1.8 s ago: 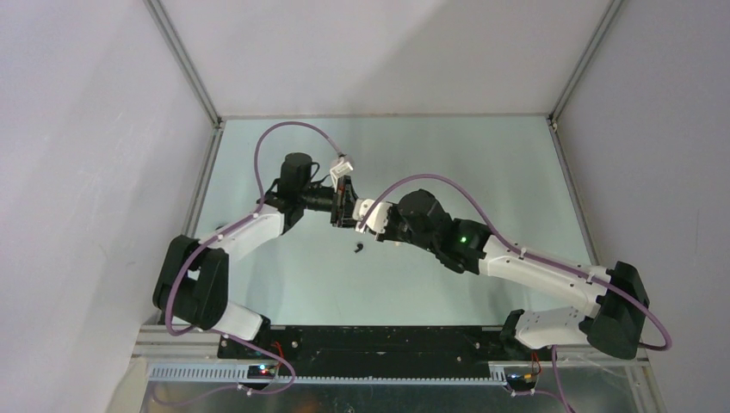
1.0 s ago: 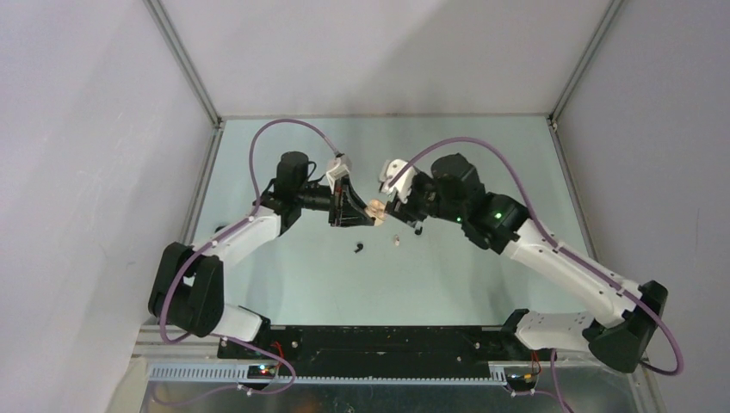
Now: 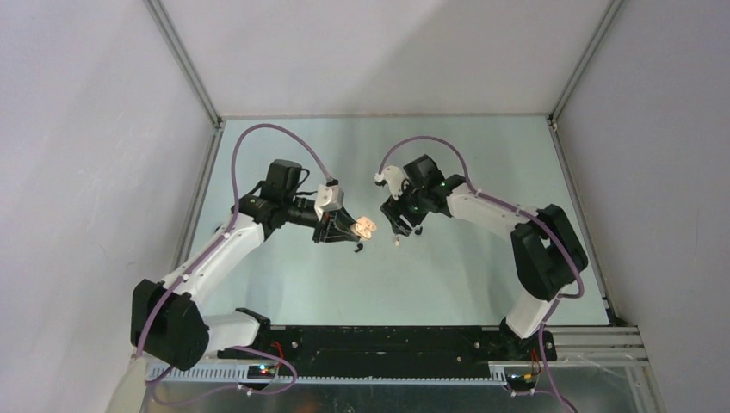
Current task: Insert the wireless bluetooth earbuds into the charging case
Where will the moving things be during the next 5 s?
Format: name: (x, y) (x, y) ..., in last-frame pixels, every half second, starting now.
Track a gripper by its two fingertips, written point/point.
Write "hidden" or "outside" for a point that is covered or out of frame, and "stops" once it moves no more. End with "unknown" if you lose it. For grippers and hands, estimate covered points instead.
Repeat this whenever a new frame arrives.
cream earbud: (396, 241) (396, 241) hidden hidden hidden hidden hidden hidden hidden (408, 216) (400, 214)
robot's left gripper: (361, 231)/(360, 238) (364, 231)/(363, 238) (362, 236)/(360, 244) (361, 238)/(360, 246) (361, 239)/(360, 246) (361, 239)/(360, 246) (361, 239)/(360, 246) (361, 239)/(360, 246) (365, 227)/(364, 235) (367, 222)/(367, 229) (370, 221)/(371, 227)
robot's right gripper: (395, 230)/(407, 214) (402, 244)/(406, 221) (409, 252)/(401, 230) (397, 246)/(387, 230) (398, 243)/(391, 235) (396, 242)/(390, 236) (396, 243)/(393, 240) (393, 242)/(390, 239) (404, 239)/(403, 236) (407, 220)/(407, 217) (398, 214)/(398, 211)

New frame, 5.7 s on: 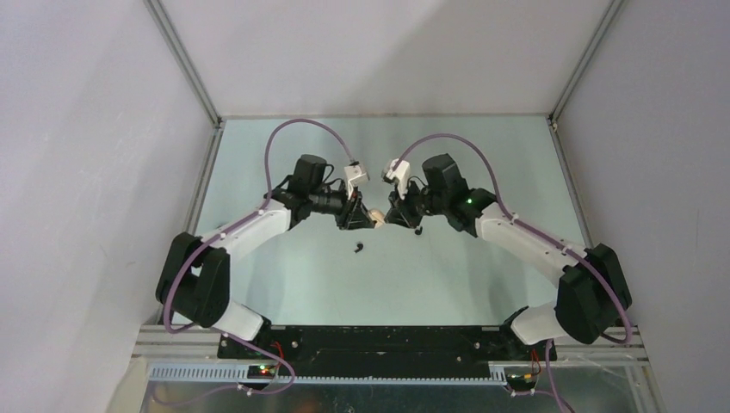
cream charging case: (375, 218) (376, 219) (376, 222) (377, 230) (379, 237) stops
cream earbud: (386, 217) hidden hidden hidden hidden hidden (396, 241) (396, 241) hidden hidden (396, 241)
robot's left gripper: (373, 220)/(375, 225) (374, 222)/(376, 227) (375, 225)/(376, 231) (373, 228)/(374, 234) (377, 239)/(377, 245) (378, 240)/(377, 246) (378, 239)/(378, 245) (378, 240)/(378, 246) (378, 242)/(378, 248) stops
robot's right gripper: (386, 218)/(387, 215) (381, 229)/(381, 226) (381, 232)/(381, 229) (386, 230)/(387, 227) (394, 216)/(395, 214) (399, 230)/(400, 228) (394, 238)/(401, 230) (394, 226)/(400, 208) (384, 247)/(388, 216) (381, 241)/(388, 211) (394, 224)/(405, 197)

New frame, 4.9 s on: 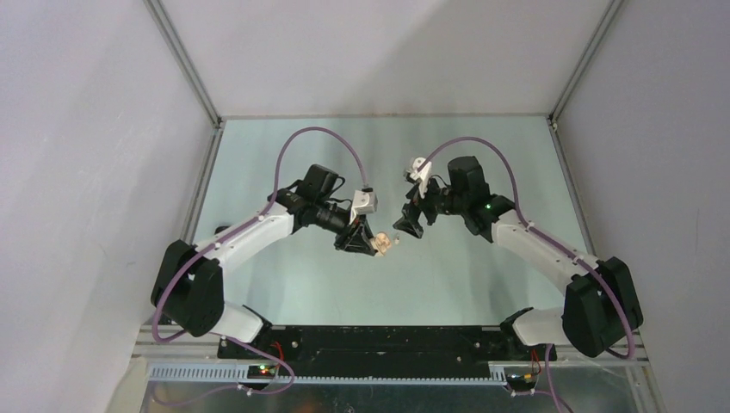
cream charging case: (381, 242) (381, 241) (376, 240) (371, 237) (367, 234) (368, 230) (370, 224) (371, 218) (367, 212) stops
cream earbud: (396, 241) (396, 241) (396, 241) hidden hidden hidden hidden (406, 208) (399, 235) (394, 256) (394, 261)
robot's left gripper: (376, 246)/(376, 252) (377, 244)/(376, 251) (372, 243)/(371, 249) (362, 237)/(361, 243) (362, 237)/(361, 244) (363, 237)/(362, 243) (365, 230)/(364, 237) (370, 220)/(371, 226) (365, 216)/(366, 222) (361, 211)/(364, 216) (367, 210)/(369, 216)
robot's right gripper: (393, 225)/(405, 197) (399, 211)/(411, 184) (409, 244)/(405, 217) (400, 248)/(393, 232) (400, 246)/(393, 234) (396, 242)/(393, 239) (399, 239)/(398, 236) (405, 201)/(405, 198) (395, 227)/(395, 225) (389, 256)/(395, 239) (383, 212)/(387, 179)

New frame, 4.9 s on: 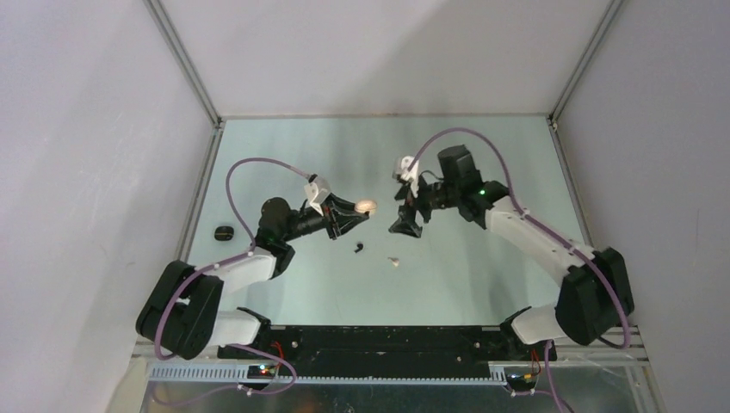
cream charging case: (365, 206) (373, 219) (375, 221) (377, 222) (376, 218) (369, 211) (361, 204) (353, 197) stops
cream earbud: (394, 261) (394, 261) (394, 261) (394, 261) (394, 261) (394, 261) hidden hidden hidden hidden (396, 208)
robot's left gripper: (366, 209)/(368, 215) (375, 219)/(376, 226) (378, 223)/(379, 229) (378, 224)/(379, 230) (380, 229)/(380, 235) (365, 211)/(366, 218) (350, 197)/(352, 204) stops
robot's right gripper: (389, 229)/(394, 200) (374, 212)/(377, 180) (378, 225)/(378, 195) (378, 216)/(382, 187) (396, 199)/(403, 166) (413, 254)/(408, 222) (406, 275)/(398, 251) (396, 268)/(389, 250) (395, 264)/(390, 255) (395, 261)/(394, 258) (398, 226)/(398, 222)

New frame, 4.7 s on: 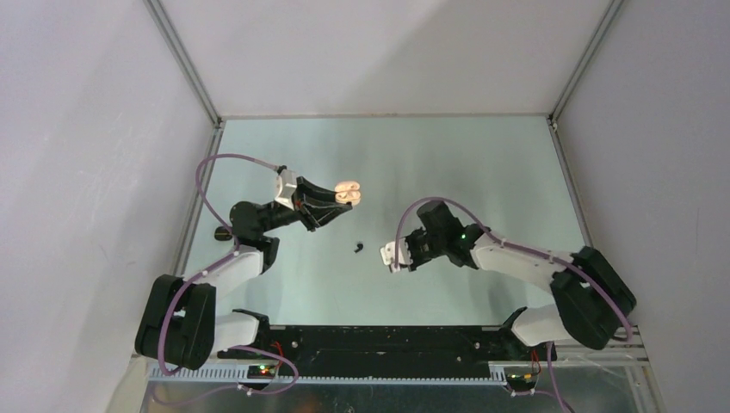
cream charging case: (348, 193) (351, 195) (358, 198) (360, 202) (363, 205) (366, 208) stops
cream earbud: hidden (396, 208) (378, 212) (372, 209) (368, 208) stops
robot's left gripper: (349, 197)/(351, 204) (353, 199)/(354, 206) (359, 203)/(361, 208) (363, 209)/(365, 215) (366, 210)/(368, 216) stops
robot's right gripper: (398, 254)/(397, 250) (397, 211)/(397, 206) (379, 213)/(380, 210) (369, 204)/(370, 202) (366, 206)/(367, 204) (364, 208)/(365, 206) (363, 209)/(364, 207) (362, 210)/(364, 207) (365, 210)/(366, 208) (365, 203)/(367, 201) (364, 211)/(366, 210)

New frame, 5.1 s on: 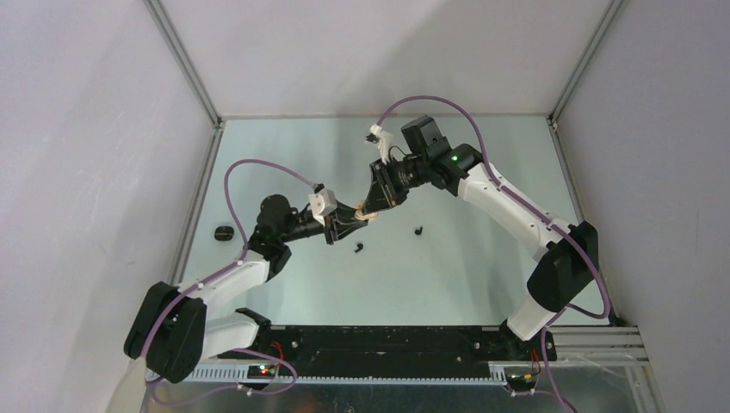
robot's right gripper: (364, 211)/(365, 210) (362, 212)/(364, 211) (360, 215)/(365, 211) (363, 215)/(370, 207) (358, 223)/(359, 220) (361, 224)/(362, 222) (368, 219)/(370, 199) (375, 241)/(373, 210) (376, 254)/(371, 217) (374, 236)/(376, 199) (372, 219)/(374, 195)

